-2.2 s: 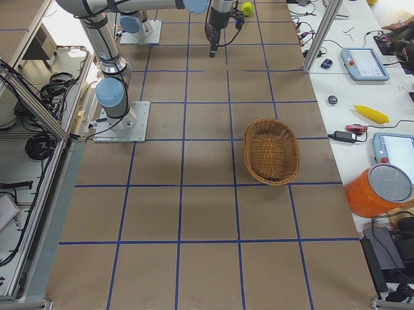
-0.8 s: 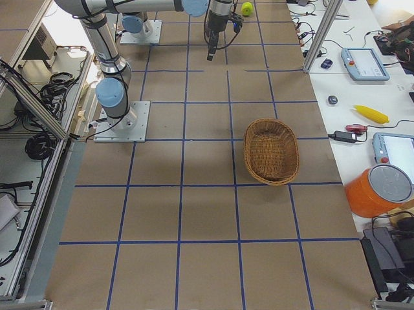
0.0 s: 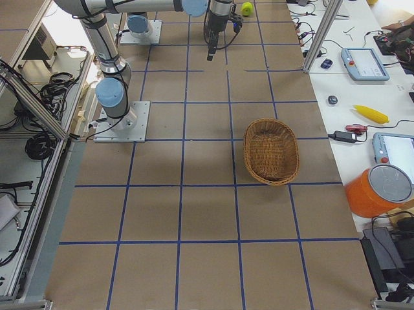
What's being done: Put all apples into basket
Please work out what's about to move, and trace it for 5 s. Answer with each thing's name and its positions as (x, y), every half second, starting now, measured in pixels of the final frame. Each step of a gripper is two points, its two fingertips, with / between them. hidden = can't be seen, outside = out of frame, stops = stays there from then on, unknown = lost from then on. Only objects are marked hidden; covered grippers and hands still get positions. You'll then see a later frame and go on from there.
dark red apple: hidden hidden hidden hidden (222, 49) (228, 59) (231, 65) stops
robot's left gripper: (210, 20)/(214, 29) (210, 23)/(213, 31) (210, 25)/(213, 33) (214, 32)/(221, 38) (221, 50)/(230, 55) (225, 58)/(235, 63) (228, 49)/(238, 56) (228, 22)/(231, 30) outside/(225, 6) outside/(219, 3) (219, 2)/(215, 8)
robot's right gripper: (210, 49)/(209, 60) (211, 49)/(210, 60) (211, 49)/(210, 60) (210, 47)/(210, 59) (211, 41)/(210, 54) (211, 40)/(210, 54) (219, 42)/(218, 56) (230, 58)/(229, 71) (239, 57)/(235, 69) (238, 55)/(231, 65) (237, 58)/(229, 67)

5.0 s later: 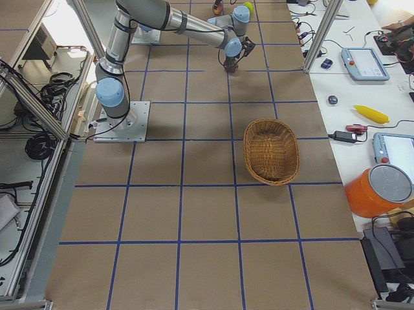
dark red apple: (231, 65) (231, 65) (231, 65) (235, 71) (242, 81) (250, 92) (261, 121) (272, 150) (278, 166) (279, 170) (279, 171)
red-yellow apple: (217, 8) (220, 12) (223, 15) hidden hidden hidden hidden (227, 65) stops
robot's left gripper: (219, 2)/(215, 8) (220, 4)/(217, 9) (222, 8)/(222, 13) (224, 26)/(227, 32) (224, 43)/(228, 48) (224, 57)/(230, 62) (229, 42)/(235, 50) (235, 16)/(238, 24) outside/(238, 5) outside/(244, 2) outside/(246, 5)
robot's right gripper: (237, 58)/(229, 67) (236, 61)/(227, 70) (235, 61)/(227, 70) (234, 63)/(227, 70) (243, 69)/(237, 78) (260, 94)/(258, 105) (278, 129)/(282, 140) (280, 156)/(286, 167) (276, 163)/(281, 176) (272, 153)/(278, 169) (269, 93)/(271, 108)

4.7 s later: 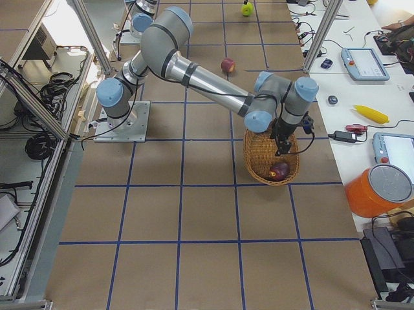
red-yellow apple: (227, 65) (227, 65) (227, 65) (227, 65) (227, 65) (227, 65) (233, 65) (246, 75) (262, 105) (275, 137) (273, 147)
green apple: (246, 9) hidden hidden hidden hidden (243, 12) hidden hidden hidden (224, 65) (224, 66)
robot's left gripper: outside/(246, 4) outside/(245, 6) (249, 3)/(246, 9) (249, 5)/(246, 10) (248, 6)/(245, 10) (244, 8)/(243, 13) (236, 17)/(237, 23) (229, 37)/(231, 44) (223, 59)/(226, 66) (224, 51)/(228, 60) (223, 15)/(226, 23)
robot's right gripper: (272, 130)/(277, 146) (263, 71)/(261, 84) (247, 50)/(240, 60) (237, 53)/(230, 62) (233, 58)/(226, 66) (231, 62)/(223, 71) (234, 63)/(228, 70) (251, 74)/(246, 82) (267, 109)/(267, 119) (275, 135)/(278, 146) (274, 148)/(277, 160)

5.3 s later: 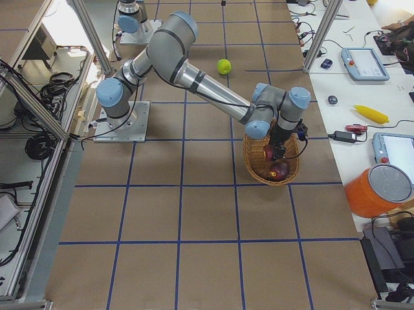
green apple: (224, 67) (224, 67) (224, 67) (224, 67) (224, 67) (224, 67) (224, 67) (228, 71) (242, 85) (255, 99) (265, 112)
robot's left gripper: outside/(224, 5) outside outside outside stops
robot's right gripper: (271, 147)/(273, 160) (268, 136)/(271, 151) (263, 94)/(267, 107) (247, 67)/(247, 78) (232, 55)/(231, 65) (227, 57)/(228, 67) (225, 62)/(226, 72) (226, 64)/(227, 73) (236, 62)/(236, 70) (259, 83)/(258, 92) (271, 110)/(274, 121)

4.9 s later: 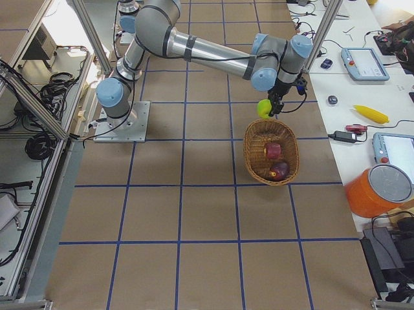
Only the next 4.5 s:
green apple: (265, 108) (266, 121) (265, 130) (262, 132) (260, 134) stops
robot's right gripper: (268, 104)/(270, 115) (273, 122)/(277, 133) (266, 125)/(269, 136) (266, 117)/(271, 132) (256, 73)/(260, 88) (232, 43)/(233, 55) (228, 40)/(229, 53) (226, 39)/(226, 52) (224, 38)/(224, 51) (222, 40)/(222, 53)

